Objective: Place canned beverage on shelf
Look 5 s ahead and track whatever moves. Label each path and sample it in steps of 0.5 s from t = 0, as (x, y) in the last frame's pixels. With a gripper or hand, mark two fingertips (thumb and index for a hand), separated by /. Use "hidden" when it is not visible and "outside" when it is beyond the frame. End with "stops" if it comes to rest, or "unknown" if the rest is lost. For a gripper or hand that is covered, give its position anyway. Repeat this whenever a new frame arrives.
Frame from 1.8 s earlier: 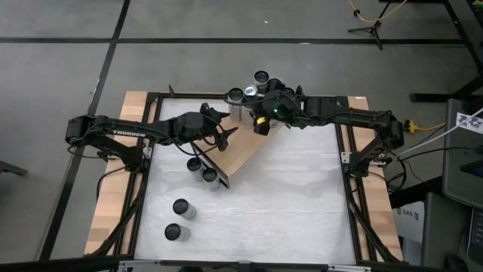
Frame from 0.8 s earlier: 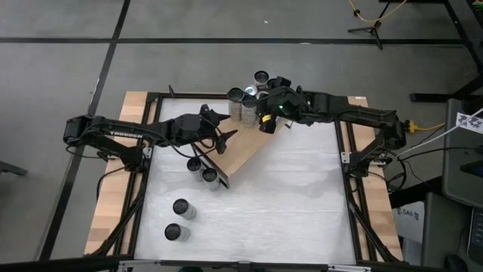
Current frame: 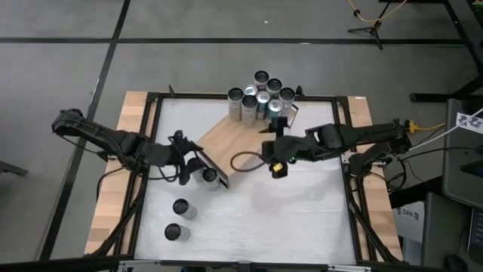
white can with black lid: (197, 169) (197, 169) (197, 169) (197, 169) (197, 169) (196, 170) (192, 173) (190, 171) (194, 160) (209, 149) (228, 138)
robot's left gripper: (204, 150)/(207, 165) (192, 156)/(195, 171) (192, 158)/(196, 172) (195, 161)/(199, 176) (196, 163)/(199, 176) (195, 164)/(199, 175) (189, 165)/(192, 176) (186, 162)/(189, 173) (188, 151)/(190, 164) (208, 127)/(216, 139) (223, 131)/(230, 141)
robot's right gripper: (259, 154)/(260, 132) (260, 165)/(259, 143) stops

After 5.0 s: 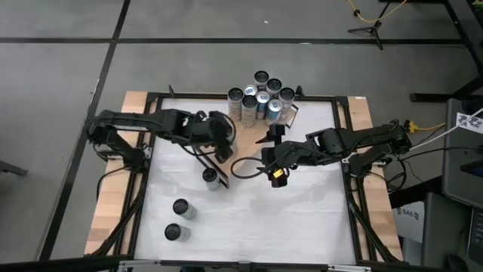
robot's left gripper: (223, 131)/(230, 141) (223, 131)/(232, 143) (223, 130)/(232, 143) (225, 128)/(234, 141) (225, 127)/(234, 140) (225, 126)/(234, 135) (222, 120)/(233, 128) (223, 122)/(234, 130) (222, 121)/(235, 130) (222, 118)/(235, 129) (200, 106)/(211, 118)
robot's right gripper: (257, 166)/(257, 144) (257, 166)/(257, 144) (257, 166)/(257, 143) (257, 166)/(257, 143) (257, 166)/(257, 144) (257, 166)/(257, 144) (251, 162)/(253, 139) (248, 159)/(252, 136) (249, 159)/(252, 136) (242, 153)/(247, 130) (230, 135)/(240, 116)

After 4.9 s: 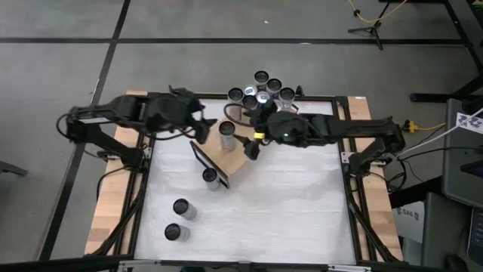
white can with black lid: (227, 135) (227, 135) (227, 135) (227, 135) (225, 139) (227, 147) stops
robot's left gripper: (206, 107)/(217, 119) (186, 102)/(196, 114) (187, 103)/(198, 116) (188, 104)/(198, 116) (183, 110)/(192, 124) (184, 121)/(191, 138) (193, 135)/(199, 152) (201, 141)/(207, 157) stops
robot's right gripper: (234, 135)/(244, 115) (221, 138)/(231, 119) (219, 135)/(230, 117) (218, 138)/(227, 120) (218, 139)/(223, 127) (222, 147)/(220, 135) (226, 154)/(221, 141) (226, 154)/(220, 139) (226, 154)/(219, 135) (226, 154)/(219, 133) (238, 144)/(233, 122)

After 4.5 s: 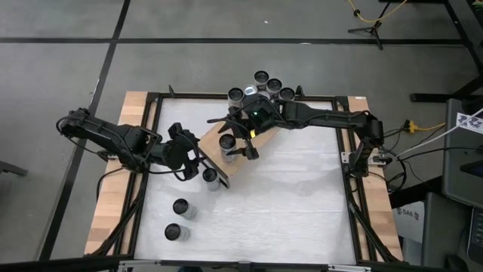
human hand: outside outside outside outside outside outside outside outside outside (53, 183)/(45, 194) (86, 64)/(80, 72)
robot's right gripper: (226, 154)/(219, 133) (238, 144)/(233, 122) (249, 144)/(251, 121) (240, 150)/(251, 132) (233, 154)/(244, 136) (226, 150)/(238, 133) (225, 146)/(237, 130) (224, 145)/(234, 129) (222, 148)/(230, 133) (222, 152)/(223, 140) (233, 162)/(227, 151)

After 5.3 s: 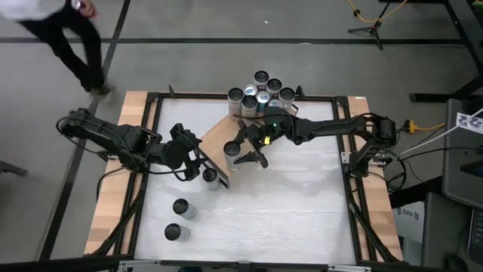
robot's right gripper: (233, 161)/(227, 150) (232, 161)/(226, 148) (232, 161)/(226, 148) (233, 162)/(227, 149) (232, 160)/(226, 146) (232, 160)/(226, 146) (233, 162)/(225, 143) (237, 161)/(229, 142) (243, 159)/(236, 140) (238, 162)/(240, 141) (238, 162)/(245, 142)

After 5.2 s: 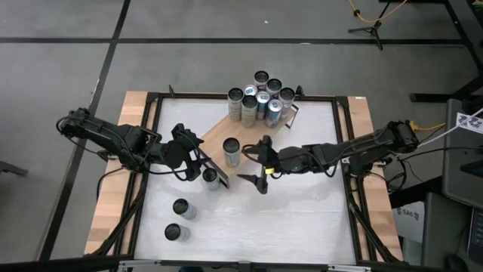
robot's right gripper: (237, 173)/(241, 152) (234, 166)/(242, 147) (224, 162)/(234, 145) (222, 156)/(233, 140) (222, 160)/(227, 149) (225, 166)/(225, 154) (227, 165)/(225, 152) (227, 163)/(225, 148) (227, 163)/(225, 148) stops

